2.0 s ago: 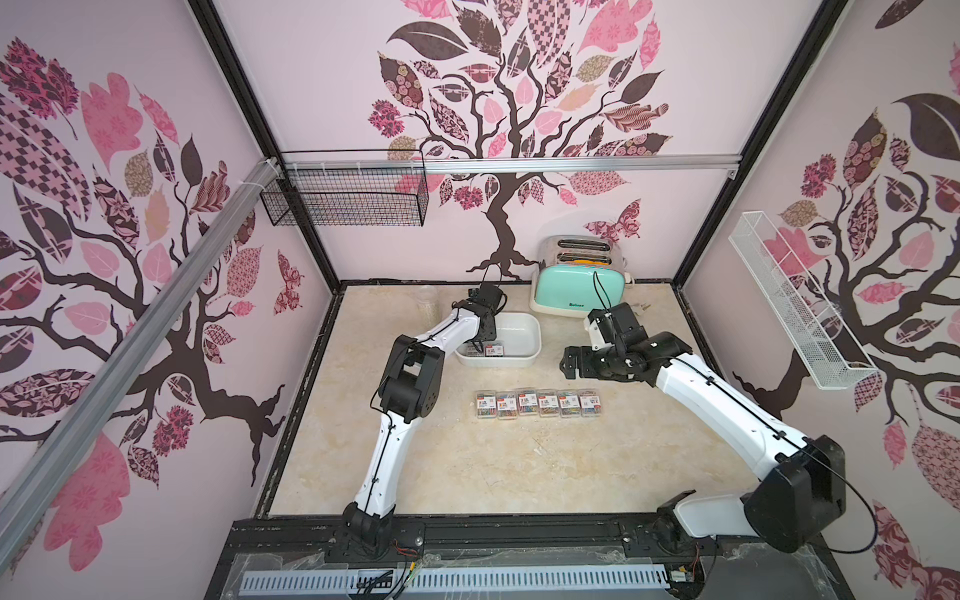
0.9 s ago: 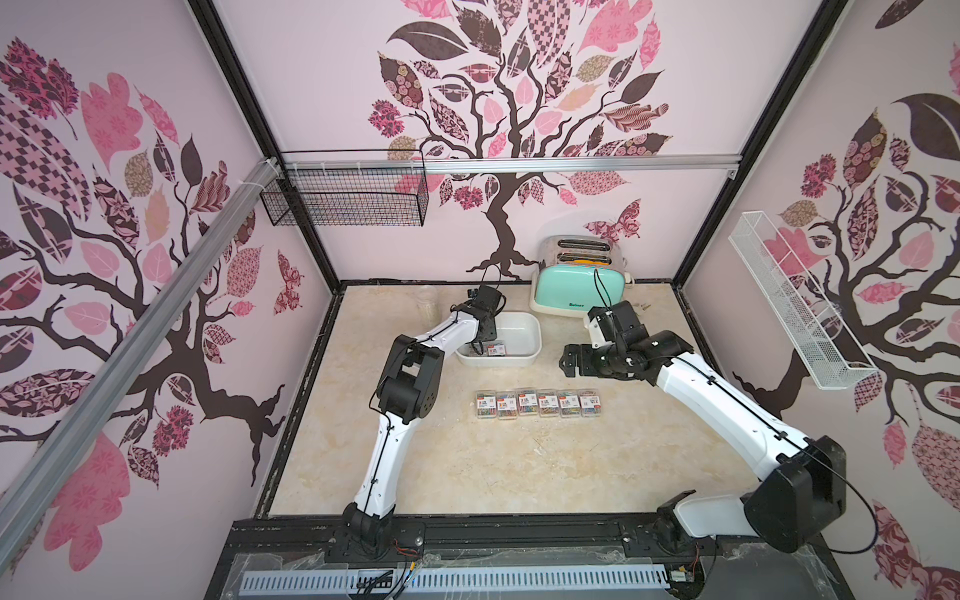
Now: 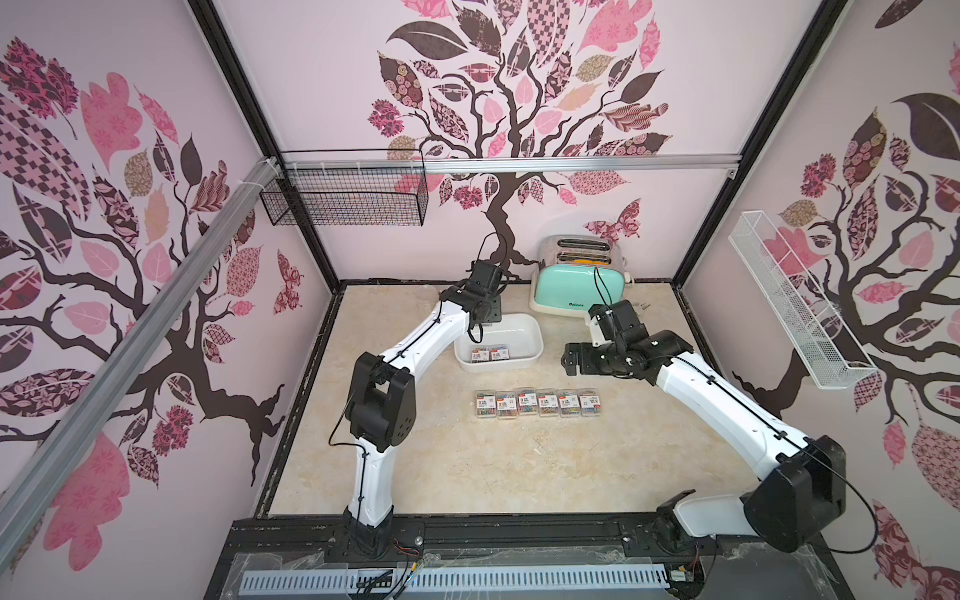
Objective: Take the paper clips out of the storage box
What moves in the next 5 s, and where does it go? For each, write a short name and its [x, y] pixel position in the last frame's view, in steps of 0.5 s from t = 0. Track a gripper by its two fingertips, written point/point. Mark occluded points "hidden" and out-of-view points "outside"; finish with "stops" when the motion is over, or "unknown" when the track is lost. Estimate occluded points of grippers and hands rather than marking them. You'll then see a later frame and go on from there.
robot's left gripper: [473, 308]/[492, 308] [461, 323]/[482, 323] [444, 364]/[466, 364] [443, 389]/[464, 388] [447, 400]/[468, 400] [451, 404]/[472, 403] [452, 404]/[473, 403] [453, 404]/[475, 403] [455, 400]/[476, 399] [453, 380]/[479, 378] [434, 363]/[470, 361]
robot's right gripper: [563, 361]/[599, 362] [563, 362]/[599, 362] [563, 362]/[599, 362] [564, 362]/[600, 363] [564, 365]/[601, 366] [564, 366]/[601, 366] [564, 366]/[601, 366] [564, 366]/[600, 366] [561, 366]/[597, 366] [549, 363]/[584, 361] [512, 346]/[536, 343]

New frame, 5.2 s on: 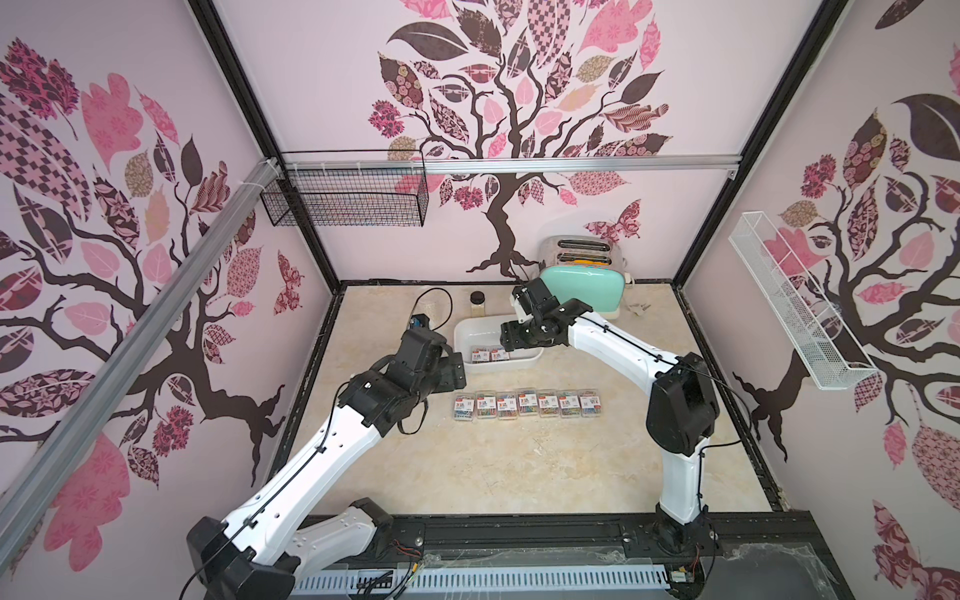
clear paper clip box: [499, 352] hidden hidden hidden hidden [507, 354] [514, 349] [550, 351] [596, 374] [614, 395] [614, 401]
robot's right gripper: [501, 341]/[525, 338] [490, 348]/[517, 345] [490, 355]/[517, 353] [490, 355]/[514, 353] [493, 353]/[510, 351] [494, 351]/[510, 348] [495, 340]/[512, 337] [530, 333]/[548, 331] [588, 371]/[606, 374] [606, 386]/[625, 391] [605, 390]/[623, 397]

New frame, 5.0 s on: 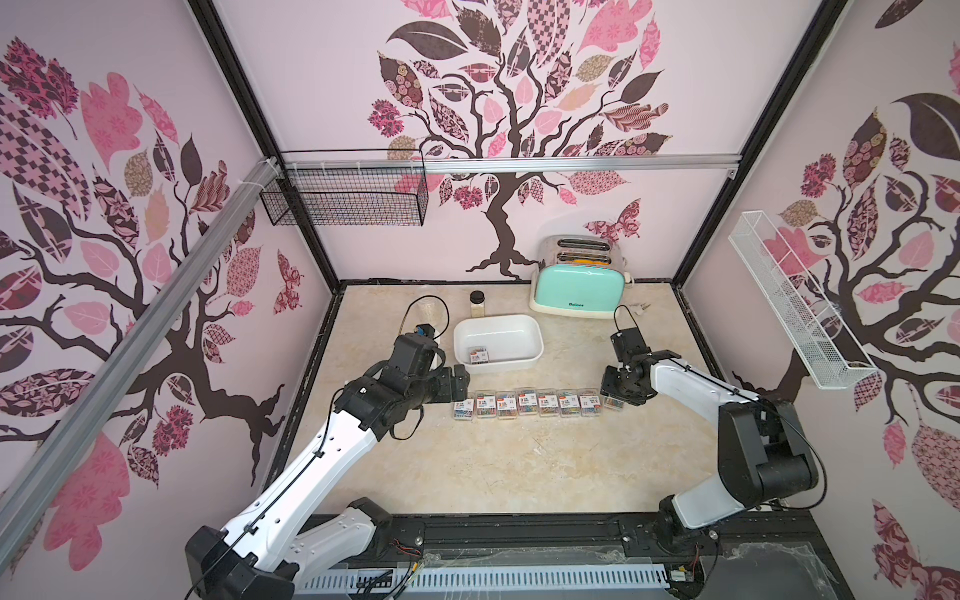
robot's right gripper: [605, 390]/[623, 396] [605, 397]/[624, 403] [603, 395]/[628, 403] [628, 387]/[645, 395] [626, 396]/[643, 404] [620, 394]/[636, 402] [623, 389]/[647, 402] [619, 416]/[638, 427] [616, 408]/[633, 418] [624, 393]/[641, 403] [625, 398]/[643, 407]

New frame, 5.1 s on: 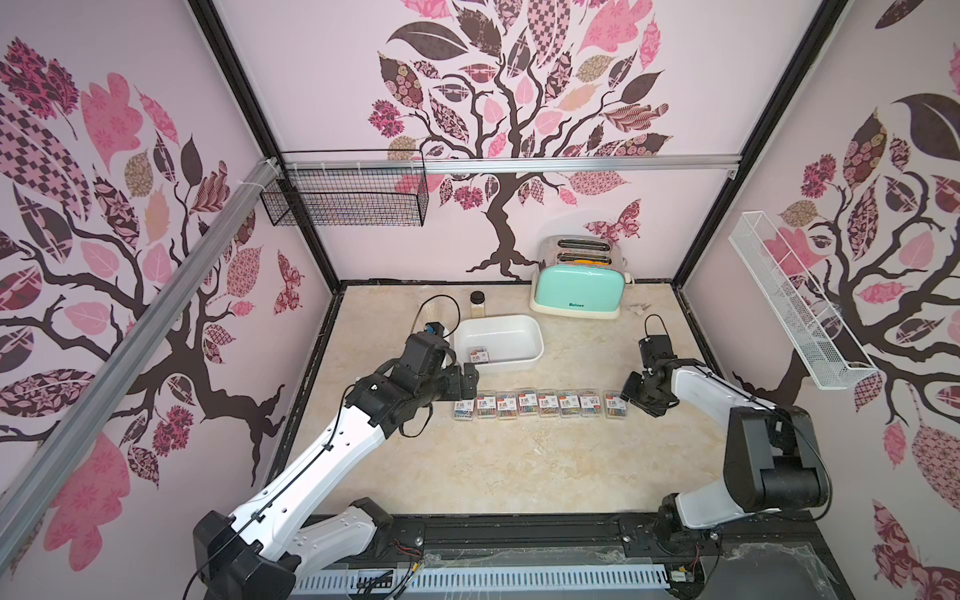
robot's left gripper: [439, 376]/[478, 376] [439, 376]/[478, 376] [440, 376]/[478, 376] [441, 376]/[479, 376] [444, 376]/[482, 376] [445, 376]/[483, 376] [446, 376]/[483, 376] [446, 376]/[484, 376] [446, 376]/[484, 375] [451, 369]/[488, 368] [464, 355]/[501, 355]
robot's right gripper: [625, 398]/[642, 407] [621, 396]/[638, 406] [618, 398]/[634, 409] [624, 398]/[642, 410] [615, 393]/[636, 406] [615, 404]/[630, 413] [612, 397]/[624, 405] [607, 399]/[620, 405] [612, 400]/[627, 408] [606, 382]/[629, 392] [594, 369]/[625, 380]

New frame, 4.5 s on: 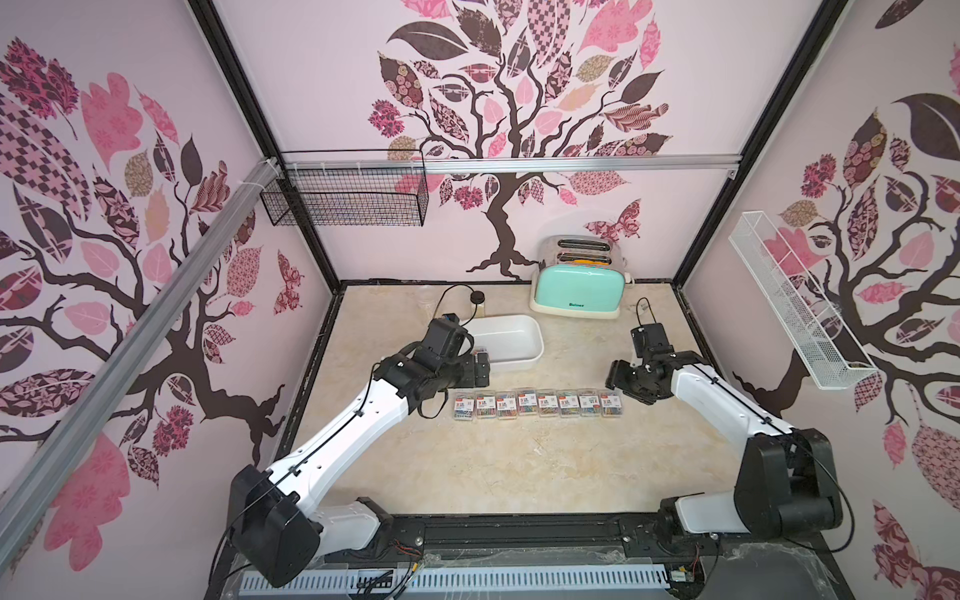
clear paper clip box: [478, 355] hidden hidden [475, 357] [475, 357] hidden hidden hidden hidden hidden [444, 403]
robot's left gripper: [451, 369]/[488, 368] [464, 355]/[501, 355] [464, 349]/[498, 348] [460, 355]/[493, 356] [465, 354]/[494, 354] [471, 356]/[490, 356] [472, 354]/[489, 354] [473, 333]/[491, 333] [458, 332]/[478, 332] [433, 377]/[453, 377] [431, 395]/[450, 394]
robot's right gripper: [606, 382]/[629, 392] [594, 369]/[625, 380] [590, 358]/[624, 371] [589, 359]/[623, 371] [589, 358]/[622, 370] [588, 358]/[622, 370] [588, 359]/[621, 371] [587, 359]/[620, 371] stops

